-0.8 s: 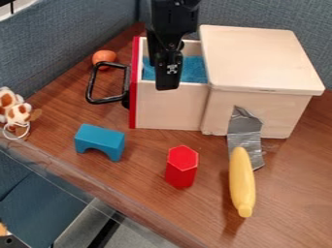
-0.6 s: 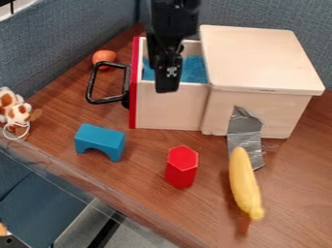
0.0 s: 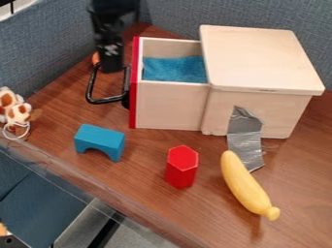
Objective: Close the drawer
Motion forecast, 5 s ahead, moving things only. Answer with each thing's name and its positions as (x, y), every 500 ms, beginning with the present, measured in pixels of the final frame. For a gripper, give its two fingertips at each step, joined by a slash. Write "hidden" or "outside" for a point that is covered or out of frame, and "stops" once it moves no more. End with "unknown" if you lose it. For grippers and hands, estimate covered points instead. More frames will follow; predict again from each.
wooden drawer with red front: (169, 83) (169, 83) (169, 83) (169, 83) (169, 83) (169, 83) (171, 83) (179, 84) (187, 84) (196, 84) (211, 84)
black robot gripper: (112, 71)/(111, 62) (87, 67)/(88, 58) (82, 78)/(84, 69) (78, 89)/(80, 78) (71, 93)/(73, 82) (67, 95)/(68, 84) (75, 93)/(76, 83) (88, 92)/(88, 82) (98, 91)/(98, 80) (108, 90)/(108, 79) (124, 90)/(122, 80)

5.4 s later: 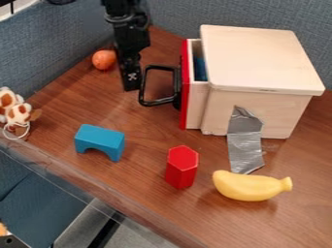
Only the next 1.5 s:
wooden drawer with red front: (219, 84) (233, 85) (234, 85) (236, 85)
black robot gripper: (132, 90)/(131, 80) (147, 89)/(145, 79) (149, 89)/(147, 78) (155, 89)/(152, 79)

